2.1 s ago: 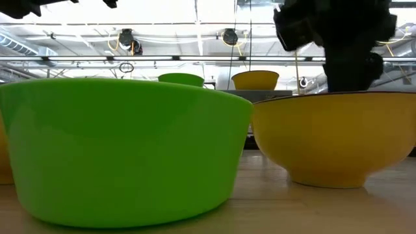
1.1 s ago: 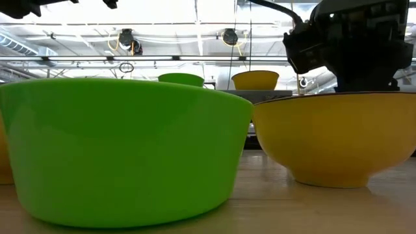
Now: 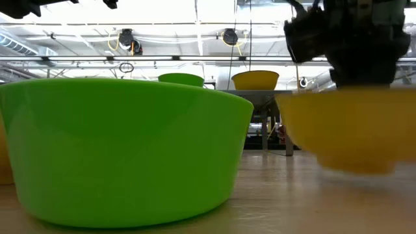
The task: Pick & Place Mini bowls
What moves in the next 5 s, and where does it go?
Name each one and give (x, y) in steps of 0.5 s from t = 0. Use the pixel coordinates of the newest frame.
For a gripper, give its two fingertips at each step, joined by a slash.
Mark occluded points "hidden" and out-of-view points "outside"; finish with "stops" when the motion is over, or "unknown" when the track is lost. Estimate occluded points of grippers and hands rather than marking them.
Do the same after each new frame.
yellow bowl with dark rim: (359, 129) (318, 27) (295, 16) (271, 5) hidden (223, 0) (231, 13) (245, 34) (250, 38) (255, 38) (255, 38)
robot's right gripper: (350, 108)/(350, 108) (313, 49)/(313, 49) (299, 20)/(299, 20) (276, 15)/(276, 15) outside (237, 1)/(237, 1) (246, 14)/(246, 14) (258, 36)/(258, 36) (262, 44)/(262, 44) (268, 43)/(268, 43) (268, 43)/(268, 43)

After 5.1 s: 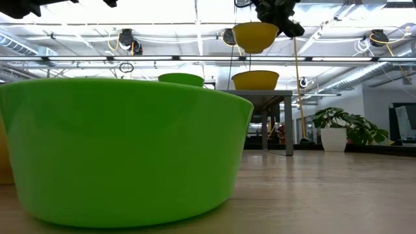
yellow bowl with dark rim: (255, 38) (254, 37) (256, 43) (256, 49) (255, 51) (255, 51) (256, 53) (256, 55) (257, 56) (262, 59) (265, 61)
robot's right gripper: (267, 42)/(268, 42) (266, 42)/(266, 42) (267, 44)/(267, 44) (268, 53)/(268, 53) (268, 53)/(268, 53) (268, 54)/(268, 54) (268, 55)/(268, 55) (268, 58)/(268, 58) (269, 58)/(269, 58) (279, 56)/(279, 56) (276, 64)/(276, 64)

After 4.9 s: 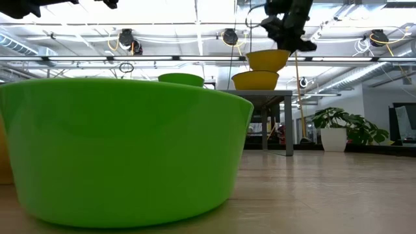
yellow bowl with dark rim: (267, 62) (259, 59) (257, 60) (256, 62) (256, 69) (256, 73) (256, 77) (255, 77) (255, 77) (255, 77) hidden
robot's right gripper: (280, 61)/(280, 61) (270, 62)/(271, 62) (273, 56)/(273, 56) (268, 65)/(268, 66) (270, 71)/(270, 71) (270, 75)/(270, 75) (269, 77)/(269, 78) (265, 73)/(269, 76) (257, 53)/(263, 58) outside outside/(235, 15)

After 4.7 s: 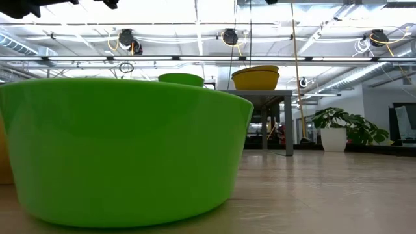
green plastic bowl: (124, 151) (124, 151) (124, 151) (124, 151) (124, 151) (124, 151) (124, 151) (183, 137) (190, 146) (177, 125) hidden
robot's left gripper: outside outside outside outside outside (189, 58)/(174, 28) (183, 128)/(173, 117) (178, 138)/(174, 138) (187, 139)/(190, 139) (181, 114)/(181, 114) outside
robot's right gripper: outside (240, 51)/(235, 67) (243, 82)/(242, 97) (255, 6)/(251, 26) outside outside outside outside outside outside outside

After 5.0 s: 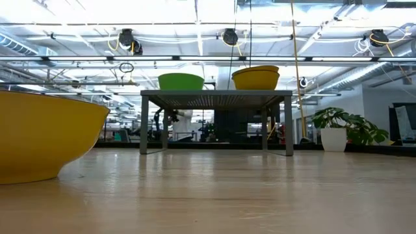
green plastic bowl: hidden hidden (187, 69) (181, 71) (179, 74) (179, 75) stops
robot's left gripper: outside (167, 24)/(168, 24) (174, 67)/(174, 67) (168, 72)/(169, 72) (167, 71)/(171, 70) (161, 81)/(170, 80) (168, 58)/(173, 55) (177, 80)/(177, 80) (180, 89)/(181, 89) (157, 39)/(157, 38) (53, 53)/(52, 48)

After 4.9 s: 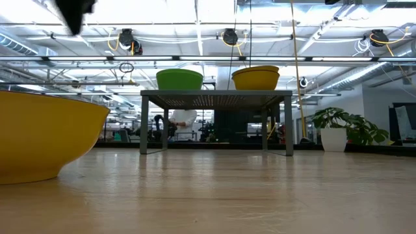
yellow bowl with patterned interior: (18, 135) (18, 135) (12, 130) (0, 133) (0, 136) (2, 136) (8, 136) (27, 135) (26, 134) (26, 134) (54, 134)
robot's left gripper: (77, 40)/(77, 37) outside outside outside outside outside outside (36, 123)/(50, 108) (49, 131)/(59, 119) (51, 128)/(53, 124) (49, 127)/(50, 125)

